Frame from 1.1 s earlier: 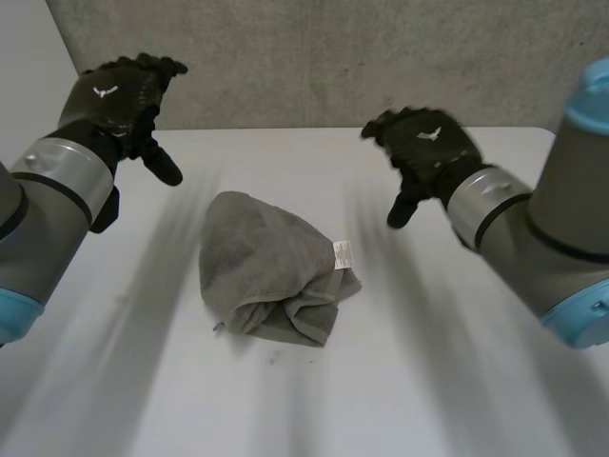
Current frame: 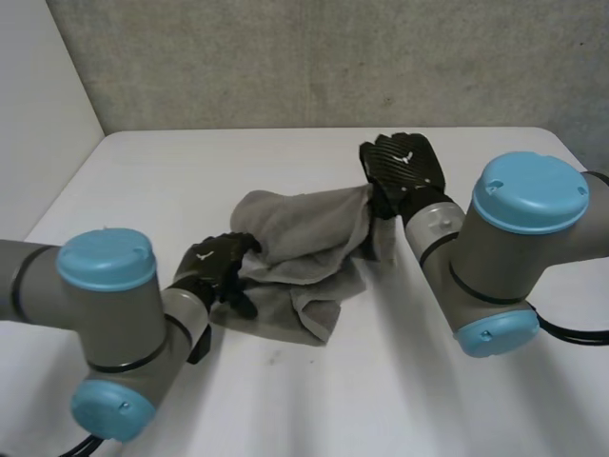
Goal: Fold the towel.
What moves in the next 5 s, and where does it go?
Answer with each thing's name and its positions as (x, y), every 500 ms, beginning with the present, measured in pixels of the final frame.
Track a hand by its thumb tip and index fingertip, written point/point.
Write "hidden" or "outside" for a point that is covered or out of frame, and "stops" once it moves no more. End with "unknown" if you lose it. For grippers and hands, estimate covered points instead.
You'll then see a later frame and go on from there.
gray towel: (301, 262) (326, 208) (331, 191) (313, 232) (310, 241) (312, 238) (314, 234) (315, 200) (298, 63) (306, 231) (319, 264)
left hand: (251, 313)/(258, 247) (250, 213)/(258, 184) (187, 168)/(194, 149) (179, 246)/(187, 228) (178, 260)/(186, 244) (163, 242)/(173, 227) (128, 196)/(143, 179) (162, 166)/(168, 150) (124, 94)/(129, 77) (177, 259)/(182, 248) (181, 248)/(193, 229)
right hand: (380, 204)/(370, 181) (408, 130)/(399, 109) (416, 163)/(401, 141) (435, 274)/(420, 241) (465, 274)/(455, 247) (503, 234)/(495, 216) (533, 171)/(518, 153) (475, 146)/(465, 131) (482, 97)/(471, 75) (444, 257)/(434, 243) (454, 241)/(442, 225)

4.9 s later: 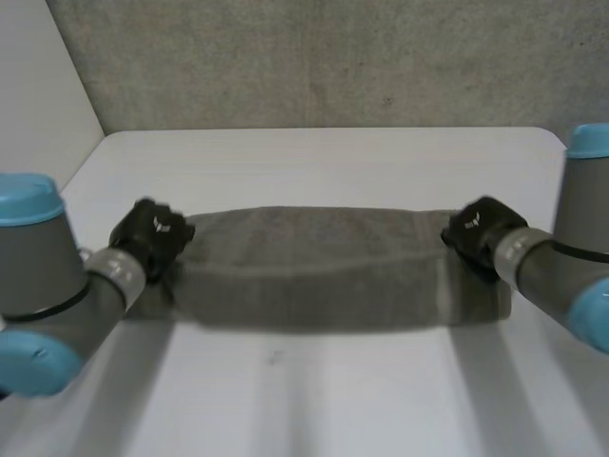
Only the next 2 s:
gray towel: (322, 268) (310, 248) stops
left hand: (175, 259)/(186, 244) (206, 203)/(222, 171) (178, 235)/(202, 161) (170, 244)/(191, 160) (166, 249)/(182, 162)
right hand: (459, 251)/(446, 238) (436, 202)/(423, 171) (466, 269)/(444, 223) (402, 260)/(379, 222) (314, 232)/(293, 208)

